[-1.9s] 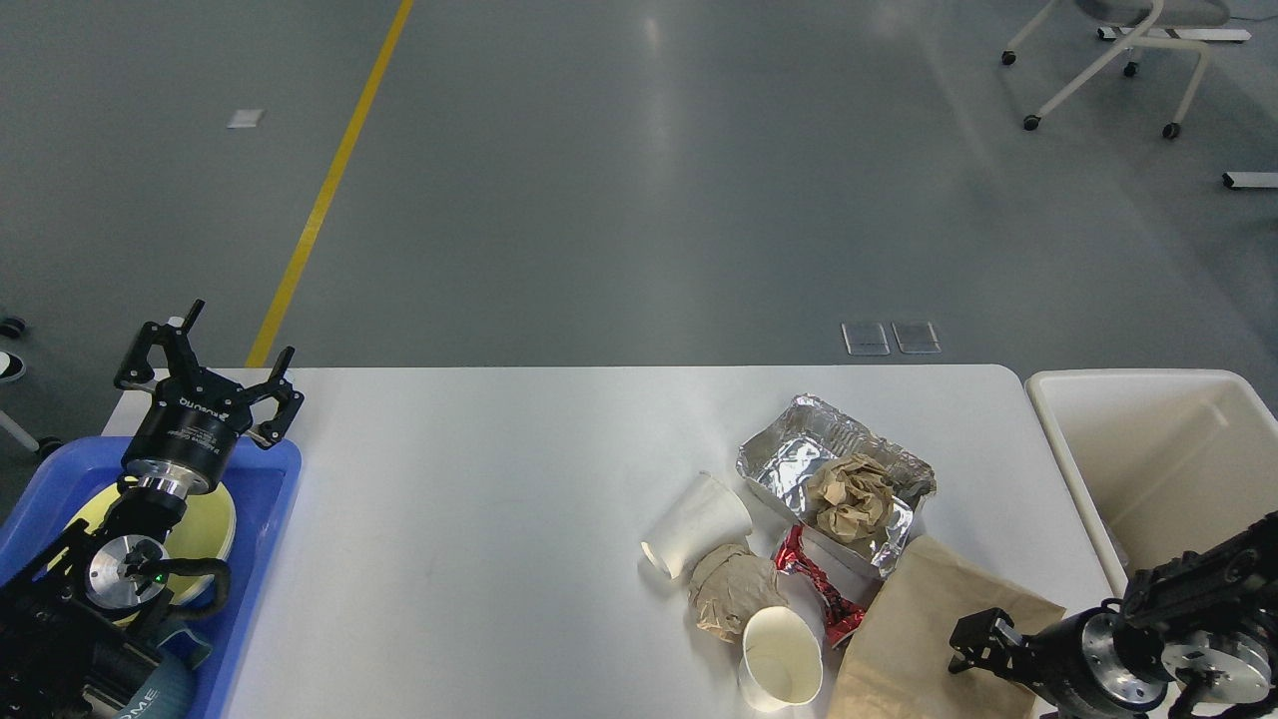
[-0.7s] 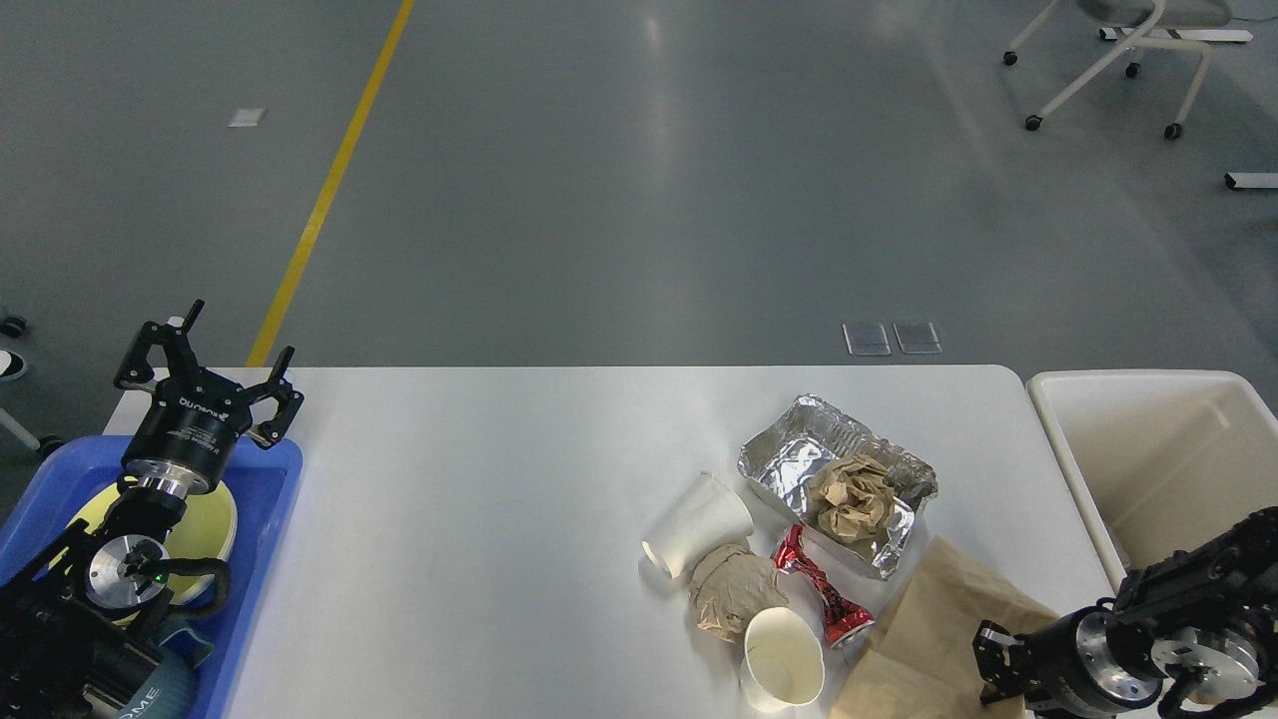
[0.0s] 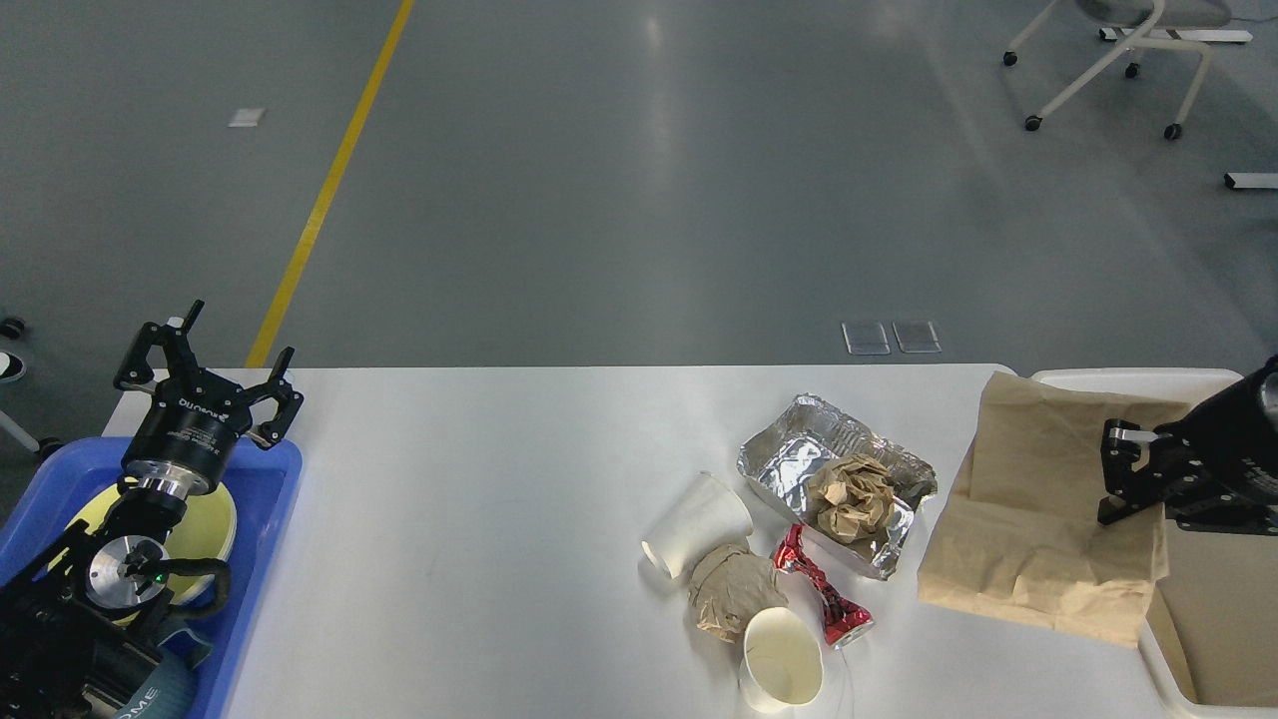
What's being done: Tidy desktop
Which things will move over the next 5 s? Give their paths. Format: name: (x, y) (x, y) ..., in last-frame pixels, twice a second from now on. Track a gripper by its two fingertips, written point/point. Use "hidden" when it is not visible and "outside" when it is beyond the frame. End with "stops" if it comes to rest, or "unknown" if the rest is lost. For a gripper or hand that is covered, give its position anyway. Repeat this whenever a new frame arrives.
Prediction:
brown paper bag: (1052, 509) (1113, 449) (1237, 416) (1238, 473) (1223, 531) (1213, 556) (1198, 597) (1186, 631) stops
robot's right gripper: (1103, 512)/(1103, 512) (1159, 457)/(1159, 457) outside outside (1227, 577)/(1227, 577) (1213, 538)/outside (1196, 537)/outside (1127, 404)/(1219, 431) (1019, 351)/(1122, 353) (902, 403)/(1018, 401) (885, 398)/(1001, 399)

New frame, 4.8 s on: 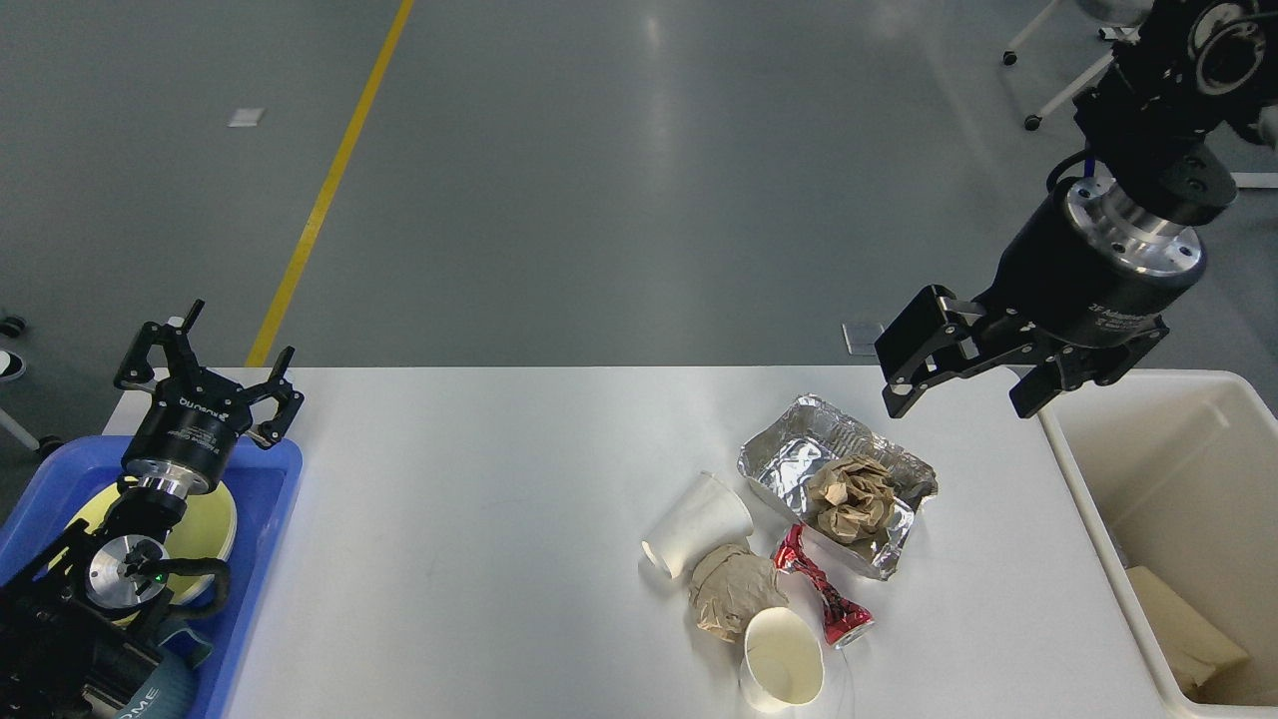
crumpled brown paper: (853, 497) (853, 497) (853, 497) (851, 500) (852, 500) (855, 503) (852, 506) (853, 510) (895, 458) (942, 423) (1004, 411)
robot's right gripper: (890, 399)/(1007, 399) (893, 414)/(998, 424) (902, 467)/(989, 491) (785, 466)/(858, 489) (812, 458)/(886, 473) (828, 477)/(900, 492) (844, 497)/(851, 499) (843, 504)/(843, 504) (881, 450)/(881, 450) (934, 394)/(934, 394) (990, 394)/(990, 394)

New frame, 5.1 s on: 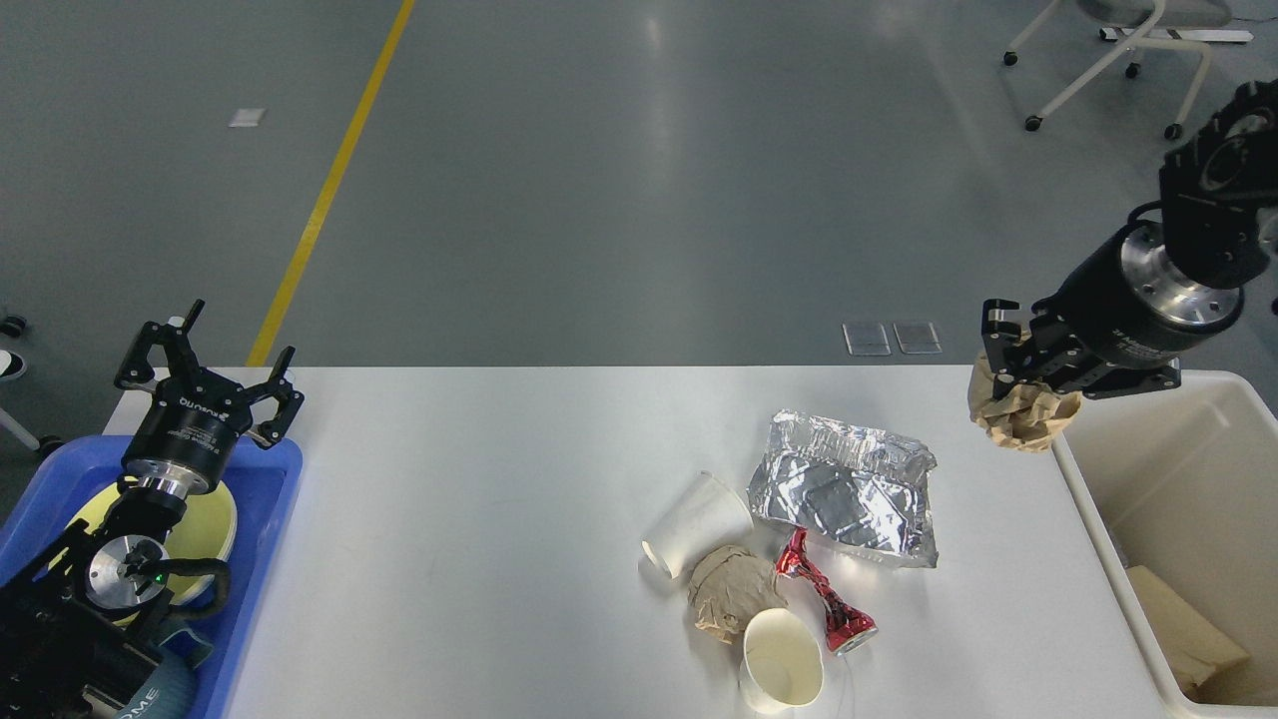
crumpled brown paper: (1022, 405) (1251, 457) (1246, 499) (1239, 541) (1236, 563) hidden hidden hidden hidden hidden hidden
robot's right gripper: (1042, 387)/(1042, 387) (1258, 447)/(1258, 447) (1246, 573)/(1246, 573) (1184, 596)/(1231, 626) (1175, 559)/(1260, 612) (1171, 522)/(1256, 571) (1112, 369)/(1207, 391) (1035, 341)/(1150, 338) (993, 383)/(1113, 377) (973, 399)/(1079, 401) (916, 460)/(1002, 469)

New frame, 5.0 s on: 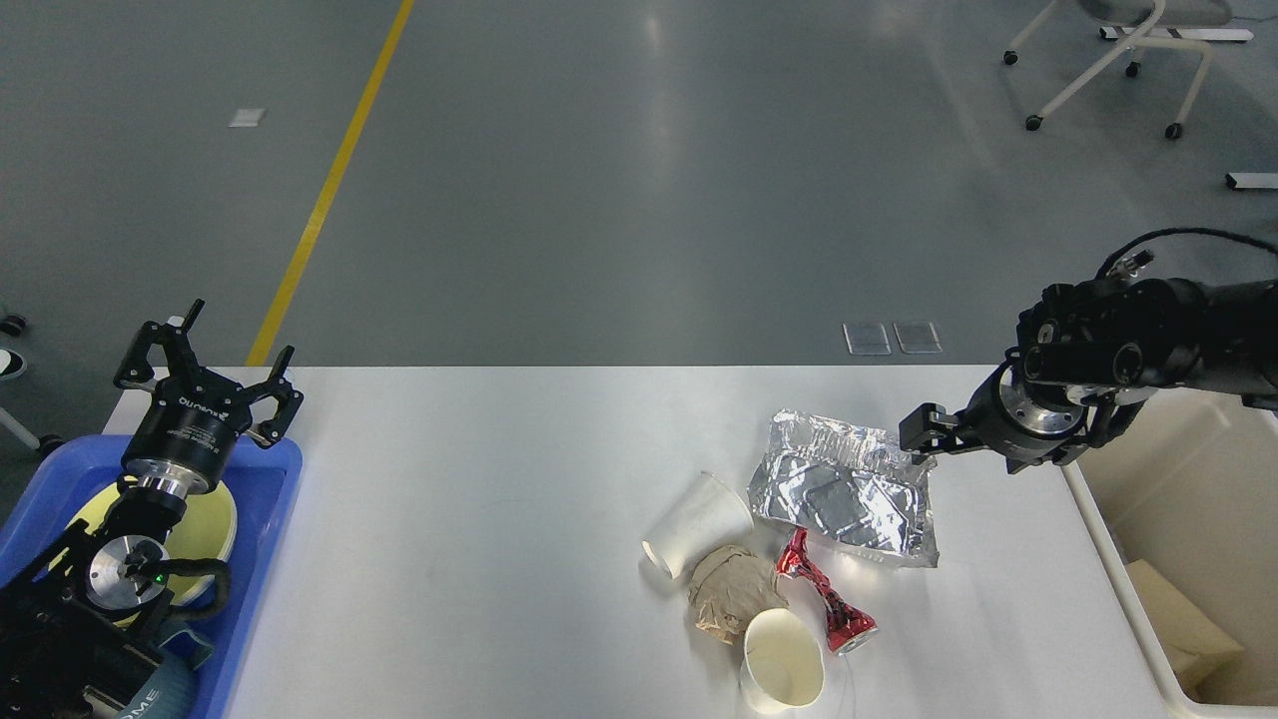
aluminium foil tray: (845, 487) (845, 487) (845, 487) (847, 485) (871, 455) (908, 413) (959, 379) (1096, 371) (1221, 416) (1217, 480) (1200, 530)
robot's right gripper: (915, 461)/(1001, 470) (885, 500)/(961, 511) (914, 513)/(930, 516) (928, 516)/(928, 516) (934, 512)/(934, 512) (1007, 438)/(1007, 438) (1077, 409)/(1077, 409) (1180, 416)/(1180, 416) outside (1274, 576)/(1274, 576) (1261, 619)/(1261, 619)

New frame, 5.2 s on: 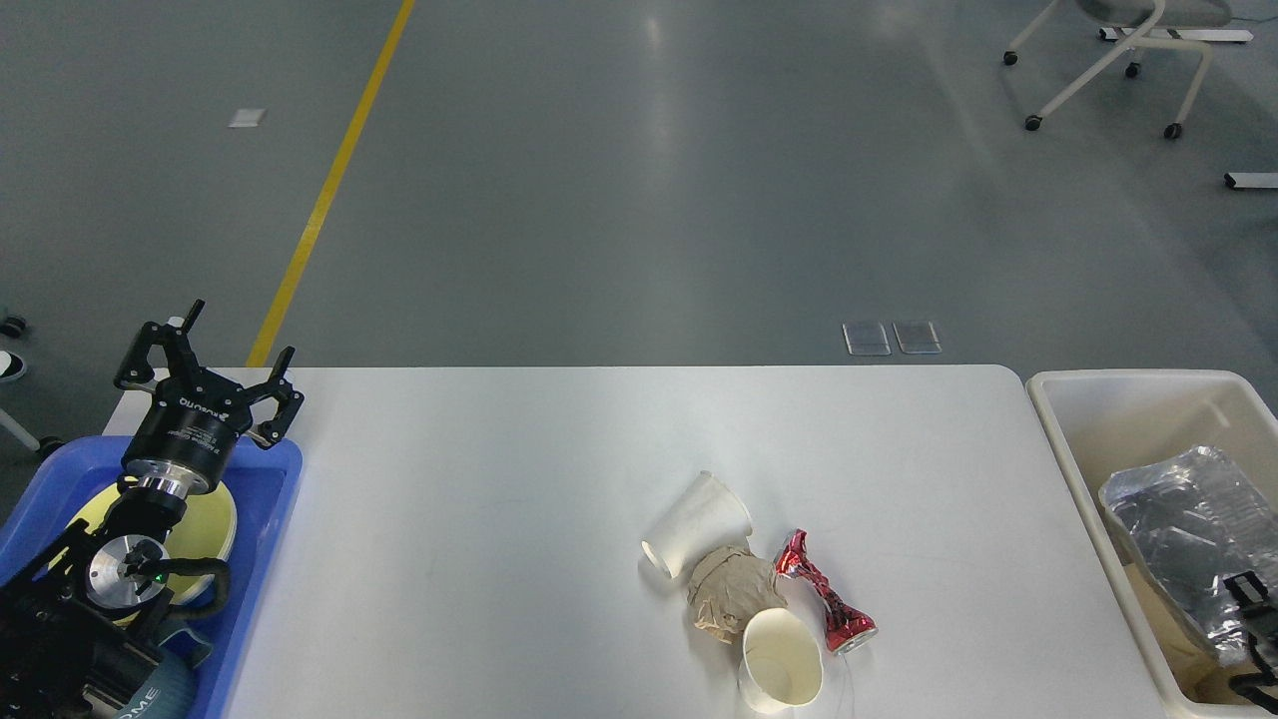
aluminium foil tray: (1202, 551) (1155, 592) (1125, 548) stops
robot's right gripper: (1246, 590)/outside (1266, 584)/outside (1248, 513)/outside (1151, 361)/(1250, 391) (1009, 386)/(1129, 385) (962, 423)/(1082, 423) (939, 462)/(1053, 463) (790, 556)/(890, 557) (675, 563)/(759, 550) (685, 591)/(761, 570) (691, 610)/(758, 588)

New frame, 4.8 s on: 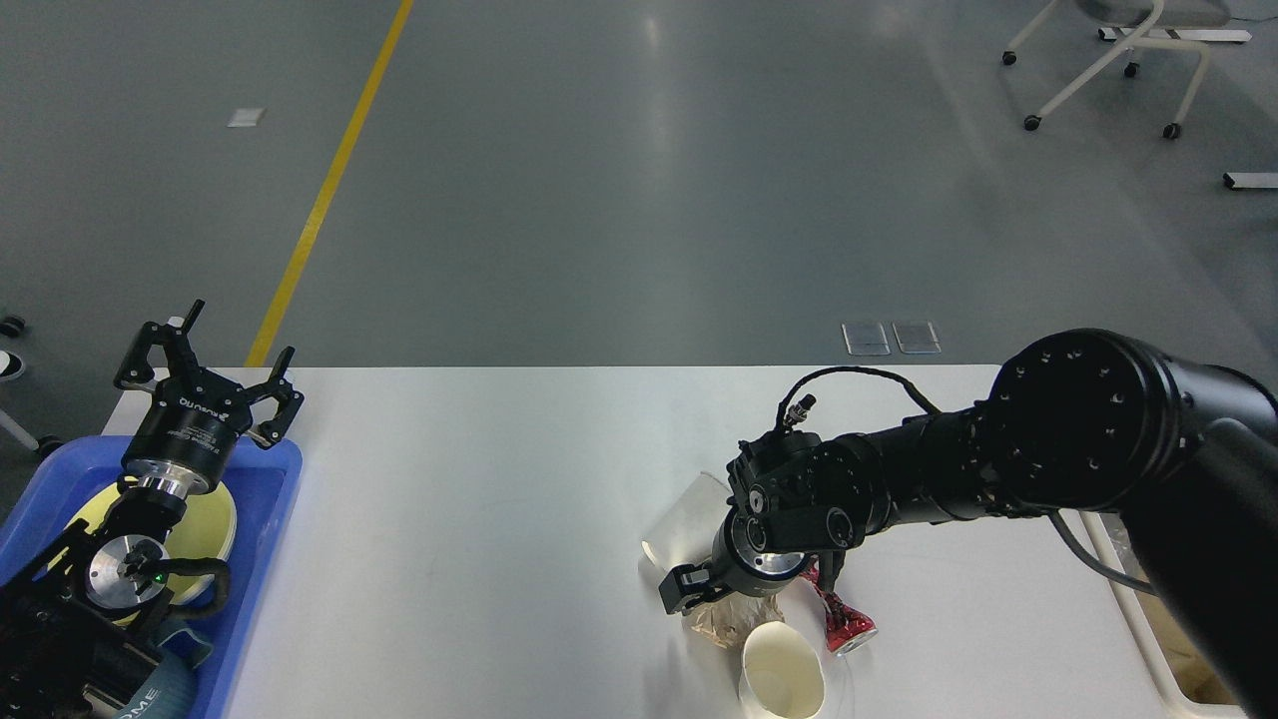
crumpled brown paper: (731, 599) (725, 595) (733, 593) (771, 565) (842, 522) (911, 486) (1058, 520) (1208, 555) (1249, 569) (1241, 571) hidden
robot's right gripper: (688, 604)/(762, 581) (712, 599)/(739, 590) (736, 597)/(736, 597) (767, 558)/(767, 558) (858, 471)/(858, 471) (905, 452)/(905, 452) (1099, 444)/(1099, 444) outside (1246, 582)/(1246, 582) (1181, 575)/(1270, 623) (1180, 562)/(1271, 609)

